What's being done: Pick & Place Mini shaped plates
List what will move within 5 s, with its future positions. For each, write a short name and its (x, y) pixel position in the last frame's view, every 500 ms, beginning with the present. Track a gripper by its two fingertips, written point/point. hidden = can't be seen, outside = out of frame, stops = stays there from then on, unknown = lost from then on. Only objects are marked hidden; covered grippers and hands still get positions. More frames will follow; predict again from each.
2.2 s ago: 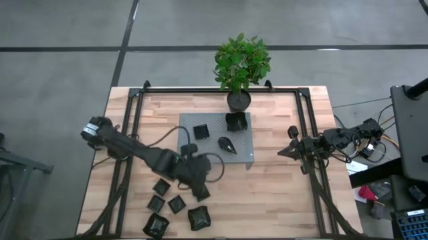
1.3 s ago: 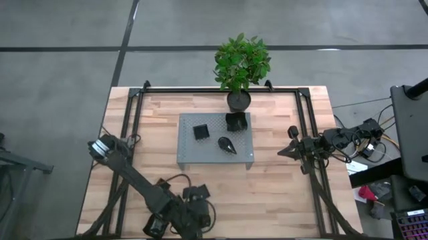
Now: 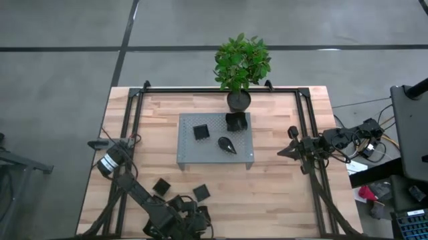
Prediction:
large black square dish: (199, 218) (199, 217) (200, 215) (211, 193) (226, 167) (234, 142) (238, 122) (237, 114) (237, 116) (237, 119) (238, 121)
robot's left gripper: (204, 225)/(204, 232) (203, 225)/(203, 229) (202, 224)/(202, 224) (210, 202)/(210, 202) (225, 175)/(225, 175) (234, 147)/(234, 147) (239, 128)/(239, 128) (239, 119)/(239, 119) (238, 123)/(238, 123) (238, 124)/(238, 124) (240, 128)/(240, 128)

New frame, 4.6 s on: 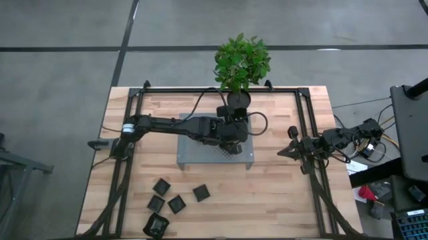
robot's left gripper: (238, 125)/(238, 125) (240, 128)/(240, 128) (239, 126)/(241, 130) (233, 138)/(235, 145) (217, 172)/(217, 179) (194, 203)/(193, 211) (179, 222)/(180, 229) (165, 230)/(169, 235) (163, 228)/(167, 233) (163, 230)/(163, 231) (161, 235)/(161, 235)

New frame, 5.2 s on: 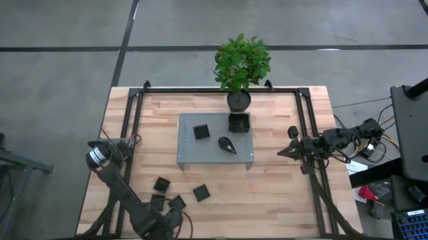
large black square dish: hidden (183, 217) (207, 188) (214, 151) (218, 123) (227, 123) (235, 122) (241, 121) stops
robot's left gripper: (167, 233)/(167, 233) (177, 227)/(177, 227) (207, 197)/(207, 197) (214, 160)/(214, 160) (218, 128)/(218, 128) (235, 122)/(235, 122) (240, 125)/(240, 125) (242, 129)/(242, 129) (238, 127)/(238, 127) stops

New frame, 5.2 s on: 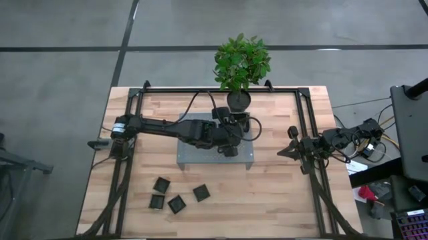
robot's left gripper: (236, 125)/(236, 126) (236, 124)/(237, 128) (237, 151)/(238, 155) (224, 186)/(225, 190) (208, 193)/(209, 197) (204, 197)/(205, 200) stops

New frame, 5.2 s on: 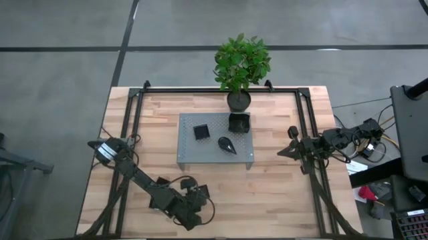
small black square plate: (202, 193) (202, 193) (202, 193) (206, 197) (208, 195) (209, 189) (207, 166) (203, 144) (198, 135) stops
robot's left gripper: (203, 198)/(204, 202) (203, 198)/(203, 200) (203, 199)/(203, 199) (207, 200)/(207, 200) (208, 198)/(208, 198) (209, 193)/(209, 193) (207, 173)/(207, 173) (204, 149)/(204, 149) (200, 139)/(200, 139) stops

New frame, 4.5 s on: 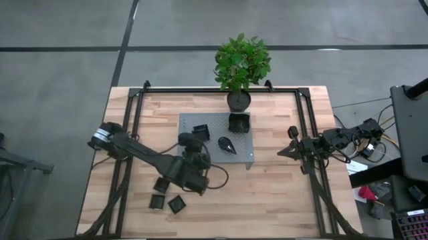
robot's left gripper: (202, 141)/(202, 141) (201, 138)/(201, 138) (201, 135)/(201, 135) (202, 136)/(202, 136) (202, 136)/(202, 137) (202, 135)/(203, 139) (200, 165)/(202, 169) (190, 195)/(191, 199) (186, 211)/(187, 215) (184, 212)/(185, 216) (180, 207)/(182, 211)

